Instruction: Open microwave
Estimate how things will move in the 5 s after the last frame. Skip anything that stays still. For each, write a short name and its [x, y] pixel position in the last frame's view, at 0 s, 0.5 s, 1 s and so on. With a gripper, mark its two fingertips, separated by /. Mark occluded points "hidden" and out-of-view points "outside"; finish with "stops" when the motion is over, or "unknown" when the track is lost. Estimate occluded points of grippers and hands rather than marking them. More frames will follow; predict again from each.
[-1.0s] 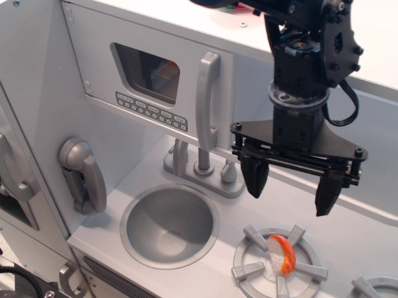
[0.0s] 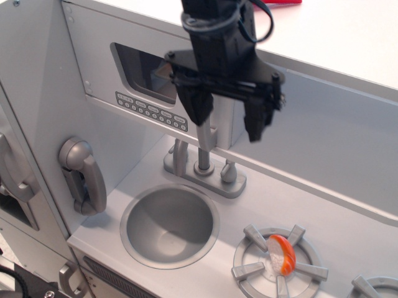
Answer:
white microwave door with gray handle: [155, 78] [155, 78] [155, 78] [155, 78] [148, 86] [145, 88] [145, 88] [145, 88] [145, 88] [113, 106] [80, 125]
black two-finger gripper: [199, 125]/[254, 142] [179, 94]/[233, 108] [174, 89]/[226, 102] [191, 89]/[215, 95] [173, 102]/[191, 109] [145, 116]/[185, 138] [219, 125]/[274, 147] [249, 112]/[306, 128] [228, 88]/[281, 103] [164, 104]/[212, 125] [100, 120]/[143, 148]

